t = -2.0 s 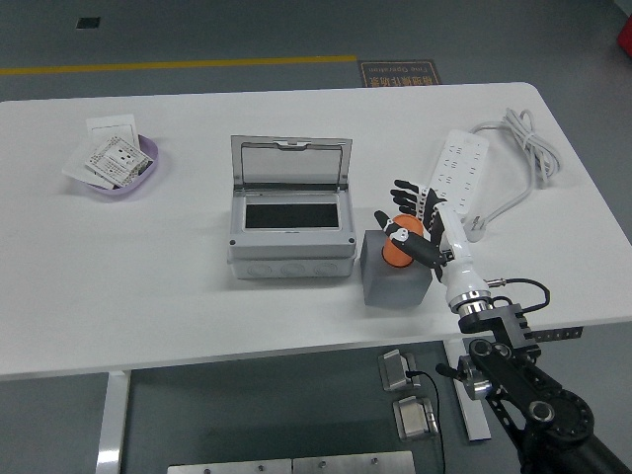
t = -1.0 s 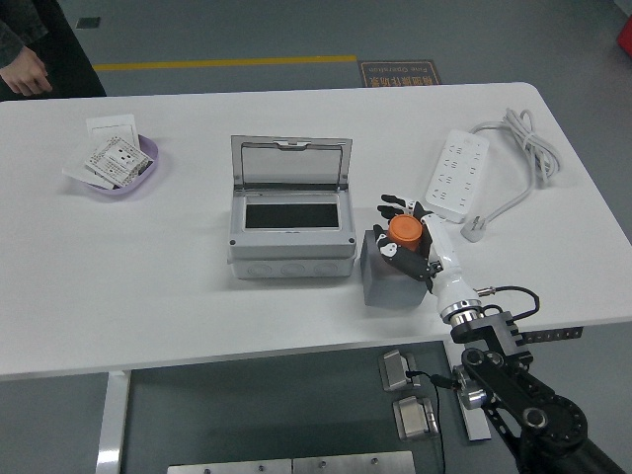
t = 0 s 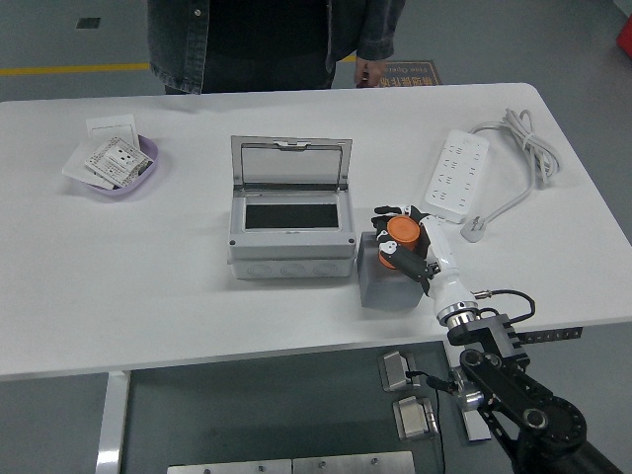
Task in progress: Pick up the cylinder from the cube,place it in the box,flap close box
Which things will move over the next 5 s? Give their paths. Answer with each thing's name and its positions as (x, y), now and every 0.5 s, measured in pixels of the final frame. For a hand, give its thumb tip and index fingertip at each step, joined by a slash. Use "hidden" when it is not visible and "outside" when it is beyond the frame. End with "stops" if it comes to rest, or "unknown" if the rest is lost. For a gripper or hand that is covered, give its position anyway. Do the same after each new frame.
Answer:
orange cylinder: (399, 243) (398, 232) (381, 203) (343, 185) (316, 193) (308, 196) (309, 199) (307, 201) (307, 221) stops
black and white robot hand: (380, 226)/(375, 210) (379, 219)/(372, 206) (356, 196)/(349, 182) (313, 184)/(304, 173) (287, 196)/(278, 188) (281, 201)/(272, 195) (283, 206)/(275, 202) (279, 202)/(269, 195) (251, 210)/(264, 175) (229, 197)/(242, 160) (242, 142)/(257, 108)
human hand on the left: outside outside outside outside (154, 67)/(145, 74) (155, 74)/(148, 81) (163, 92)/(149, 96) stops
human hand on the right: (357, 82)/(362, 89) (356, 77)/(359, 82) (327, 71)/(333, 77) (318, 78)/(328, 89) (287, 121)/(294, 143) (276, 139)/(282, 166) (278, 140)/(282, 170) (278, 139)/(282, 170) (280, 138)/(283, 170) (280, 140)/(283, 174) (280, 141)/(282, 177)

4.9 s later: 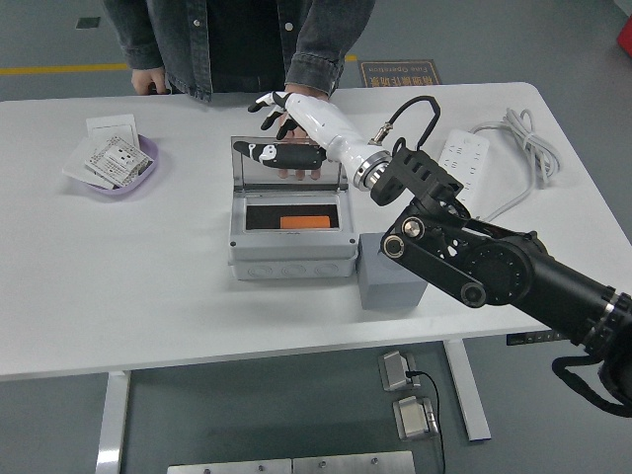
transparent hinged box lid: (291, 163) (291, 163) (291, 163) (291, 165) (291, 182) (291, 205) (290, 214) stops
black and white robot hand: (235, 145)/(249, 110) (270, 128)/(288, 101) (284, 129)/(303, 109) (282, 150)/(297, 131) (284, 171)/(298, 149) (286, 188)/(298, 166) (306, 169)/(318, 147) (367, 123)/(378, 107) (490, 99)/(482, 91) (571, 87)/(534, 74) (628, 82)/(574, 64)
human hand on the left: (163, 93)/(146, 97) (163, 93)/(146, 97) (163, 93)/(146, 97) (163, 93)/(146, 97) (168, 84)/(160, 91) (122, 58)/(119, 67) outside outside outside outside outside
human hand on the right: (280, 141)/(282, 177) (280, 141)/(282, 177) (280, 141)/(283, 178) (280, 141)/(283, 177) (277, 137)/(276, 178) (267, 136)/(274, 178) (192, 79)/(197, 103) outside outside outside outside

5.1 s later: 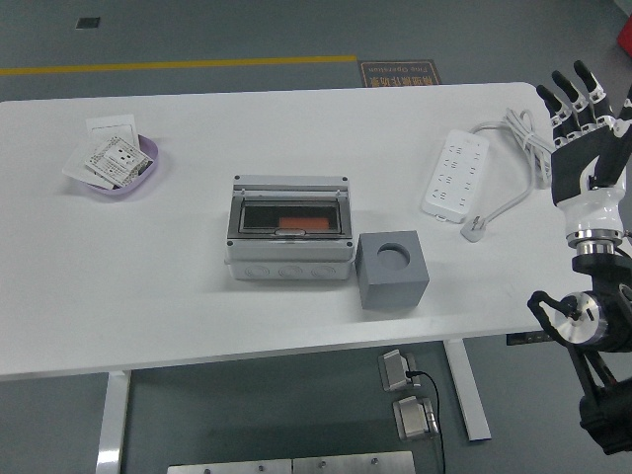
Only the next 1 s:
black and white robot hand: (630, 83)/(578, 63) (630, 85)/(605, 60) (630, 81)/(604, 53)

